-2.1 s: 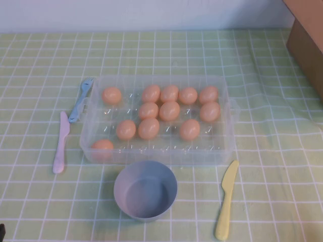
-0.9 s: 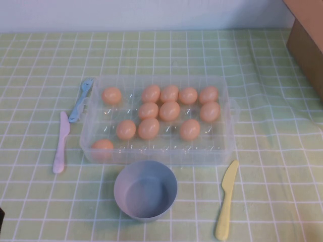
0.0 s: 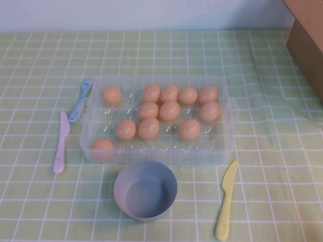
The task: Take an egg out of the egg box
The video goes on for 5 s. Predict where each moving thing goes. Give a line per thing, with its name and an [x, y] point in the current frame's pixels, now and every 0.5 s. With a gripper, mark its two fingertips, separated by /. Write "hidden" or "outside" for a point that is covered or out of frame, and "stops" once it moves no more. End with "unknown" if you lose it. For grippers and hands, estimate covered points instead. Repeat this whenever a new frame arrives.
robot's left gripper: outside [18, 168]/[18, 168] [71, 122]/[71, 122] [121, 123]/[121, 123] [119, 119]/[131, 128] [115, 115]/[133, 133] [114, 118]/[132, 136] [118, 123]/[130, 135] [110, 103]/[122, 115] [132, 156]/[144, 173] [138, 189]/[149, 205]

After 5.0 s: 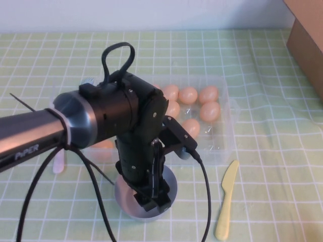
robot's left gripper: [138, 189]/[149, 205] [138, 184]/[148, 200] [140, 184]/[150, 201] [138, 168]/[154, 190] [129, 150]/[130, 151] [102, 179]/[102, 179] [101, 177]/[101, 178] outside outside outside outside

